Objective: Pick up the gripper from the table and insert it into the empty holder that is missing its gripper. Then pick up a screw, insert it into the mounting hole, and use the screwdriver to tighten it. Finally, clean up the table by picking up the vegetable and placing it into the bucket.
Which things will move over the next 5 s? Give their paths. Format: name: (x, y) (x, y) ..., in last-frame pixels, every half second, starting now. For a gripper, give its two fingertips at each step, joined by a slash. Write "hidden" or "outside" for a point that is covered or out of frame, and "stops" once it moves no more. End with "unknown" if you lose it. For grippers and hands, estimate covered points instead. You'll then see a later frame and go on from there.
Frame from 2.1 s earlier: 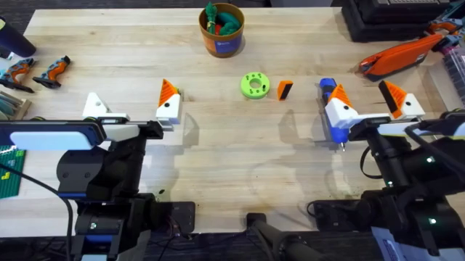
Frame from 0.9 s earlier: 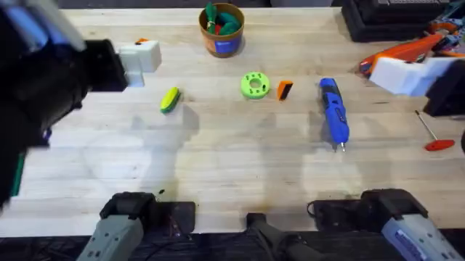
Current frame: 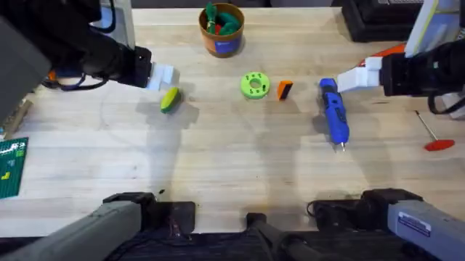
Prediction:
yellow and green toy corn: (171, 100) (171, 100) (167, 99) (159, 96) stops
robot's left gripper: (129, 69)/(168, 77) (152, 90)/(180, 100) (163, 94)/(176, 99) (169, 95)/(169, 95) (158, 60)/(158, 60) (133, 27)/(133, 27) (104, 12)/(153, 32) (106, 12)/(154, 32) (112, 12)/(160, 26) (116, 9)/(167, 18) (132, 43)/(178, 48)

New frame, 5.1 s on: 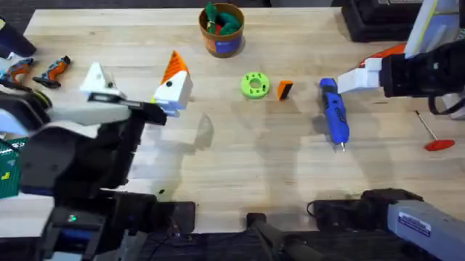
robot's left gripper: (131, 52)/(175, 54) (120, 82)/(157, 73) (127, 90)/(163, 83) (174, 88)/(207, 101) (204, 101)/(230, 131) (206, 103)/(232, 134) stops
robot's right gripper: (344, 90)/(385, 88) (344, 89)/(385, 88) (344, 89)/(385, 88) (344, 89)/(385, 88) (344, 89)/(385, 88) (344, 89)/(385, 88) (344, 89)/(385, 88) (344, 89)/(385, 88) (344, 89)/(385, 88) (341, 88)/(381, 88) (300, 80)/(339, 75)

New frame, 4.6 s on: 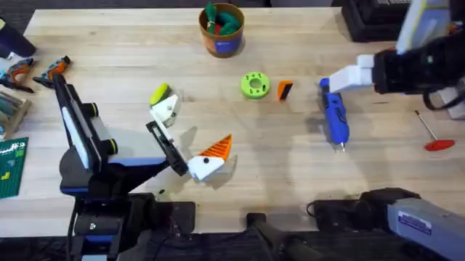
orange gripper finger with black pad: (285, 90) (285, 90) (285, 90) (285, 90) (285, 90) (285, 90) (285, 90) (292, 79) (266, 48) (237, 48) (220, 69)
robot's right gripper: (336, 90)/(375, 89) (294, 80)/(334, 74) (280, 72)/(318, 68) (279, 80)/(314, 77) (275, 83)/(308, 80) (275, 86)/(301, 83) (289, 85)/(289, 85) (295, 83)/(295, 83) (283, 40)/(283, 40) (242, 56)/(242, 56) (234, 67)/(234, 67)

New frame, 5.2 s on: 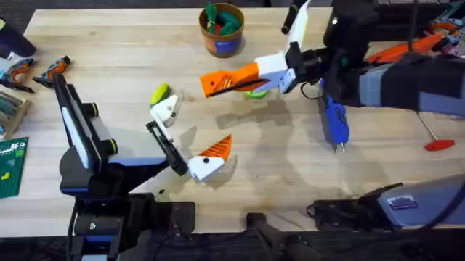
orange gripper finger with black pad: (220, 83) (208, 107) (196, 118) (193, 113) (191, 110) (185, 108) stops
robot's right gripper: (234, 81)/(234, 81) (222, 103)/(222, 103) (211, 113)/(211, 113) (208, 108)/(208, 108) (205, 105)/(205, 105) (199, 103)/(199, 103) (191, 102)/(191, 102) (187, 101)/(187, 101) (186, 99)/(186, 99) (181, 89)/(187, 104) (183, 71)/(189, 89)

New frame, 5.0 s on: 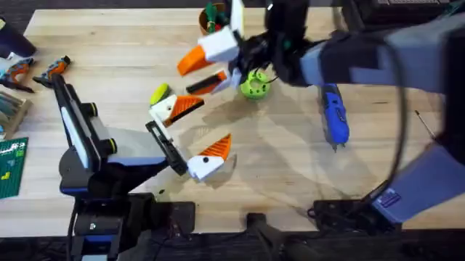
robot's right gripper: (183, 71)/(189, 89) (241, 57)/(258, 71) (288, 69)/(319, 66) (273, 83)/(303, 73) (270, 81)/(299, 71) (267, 79)/(297, 70) (262, 71)/(287, 63) (257, 74)/(280, 66) (256, 84)/(275, 77) (258, 88)/(270, 83) (261, 87)/(267, 84)

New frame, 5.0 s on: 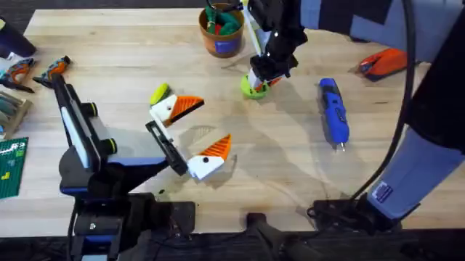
small black screw: (264, 88) (264, 88) (265, 80) (265, 54) (246, 41) hidden hidden hidden hidden hidden hidden
robot's right gripper: (261, 87)/(268, 84) (264, 85)/(264, 85) (265, 84)/(265, 84) (269, 45)/(269, 45) (244, 37)/(244, 37) (206, 76)/(206, 76) (186, 77)/(186, 77) (171, 87)/(171, 87) (171, 92)/(171, 92) (169, 94)/(169, 94) (167, 96)/(167, 96)

